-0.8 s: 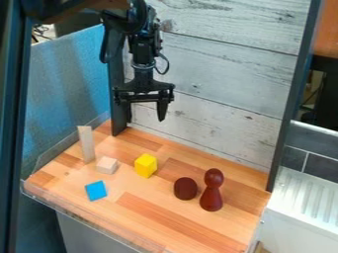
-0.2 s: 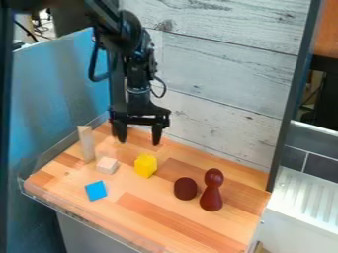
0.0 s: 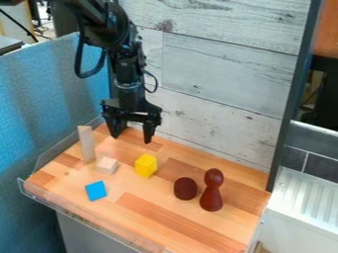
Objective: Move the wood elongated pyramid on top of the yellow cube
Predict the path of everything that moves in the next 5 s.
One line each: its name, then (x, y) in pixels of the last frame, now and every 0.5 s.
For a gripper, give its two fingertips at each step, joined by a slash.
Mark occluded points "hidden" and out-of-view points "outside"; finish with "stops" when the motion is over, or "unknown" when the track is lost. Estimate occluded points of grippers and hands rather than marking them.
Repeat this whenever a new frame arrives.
wooden elongated pyramid: (87, 144) (87, 144) (87, 144) (87, 144) (87, 144) (87, 145) (88, 146) (91, 145) (118, 136) (141, 131) (144, 131)
black robot gripper: (115, 138)/(147, 143) (114, 136)/(139, 147) (100, 131)/(126, 141) (80, 126)/(111, 131) (71, 126)/(103, 131) (71, 130)/(100, 134) (74, 135)/(96, 137) (79, 138)/(96, 139) (105, 129)/(123, 130) (129, 123)/(147, 125) (132, 123)/(150, 125)

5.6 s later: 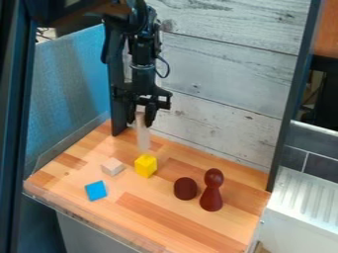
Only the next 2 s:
wooden elongated pyramid: (143, 132) (142, 135) (142, 139) (147, 142) (147, 142)
black robot gripper: (130, 124)/(148, 127) (130, 127)/(147, 130) (129, 131)/(147, 135) (134, 133)/(152, 137) (135, 133)/(153, 137)

